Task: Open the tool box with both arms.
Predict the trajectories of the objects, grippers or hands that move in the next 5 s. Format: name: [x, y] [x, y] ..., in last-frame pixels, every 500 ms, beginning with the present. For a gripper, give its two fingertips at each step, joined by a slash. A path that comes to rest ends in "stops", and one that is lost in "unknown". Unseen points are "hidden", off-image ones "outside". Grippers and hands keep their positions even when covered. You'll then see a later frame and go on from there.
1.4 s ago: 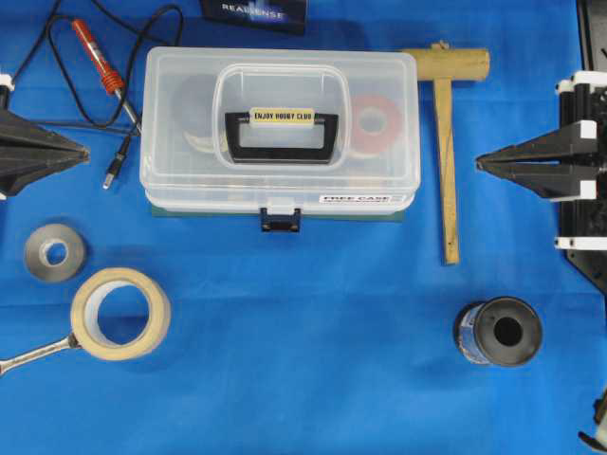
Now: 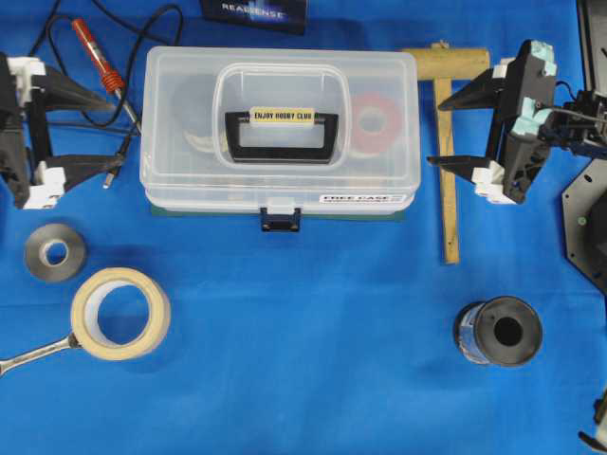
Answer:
translucent plastic tool box: [280, 132] [280, 128] [280, 125] [280, 121] [280, 117] [280, 113] [280, 107] [281, 99] [281, 95] stops
robot's left gripper: [111, 100]/[125, 166] [134, 103]/[148, 167] [132, 98]/[146, 163] [118, 63]/[137, 132] [113, 41]/[136, 111] [99, 0]/[131, 68] outside/[140, 24] outside outside outside outside
robot's right gripper: [429, 164]/[446, 102] [411, 159]/[429, 98] [412, 154]/[430, 92] [421, 138]/[440, 72] [422, 122]/[444, 55] [423, 79]/[452, 14] [420, 32]/outside outside outside outside [469, 13]/outside

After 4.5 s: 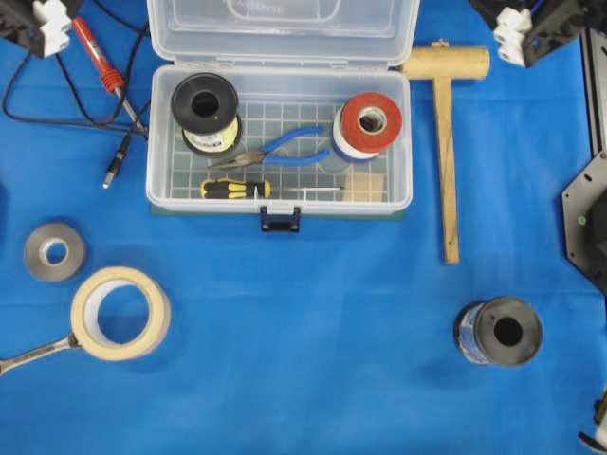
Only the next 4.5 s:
robot's left gripper: outside outside [84, 43]/[105, 116] [93, 103]/[97, 182] [69, 124]/[71, 198] stops
robot's right gripper: outside [474, 6]/outside [427, 133]/[446, 63] [433, 199]/[436, 123] [479, 213]/[481, 142] [480, 217]/[482, 149] stops

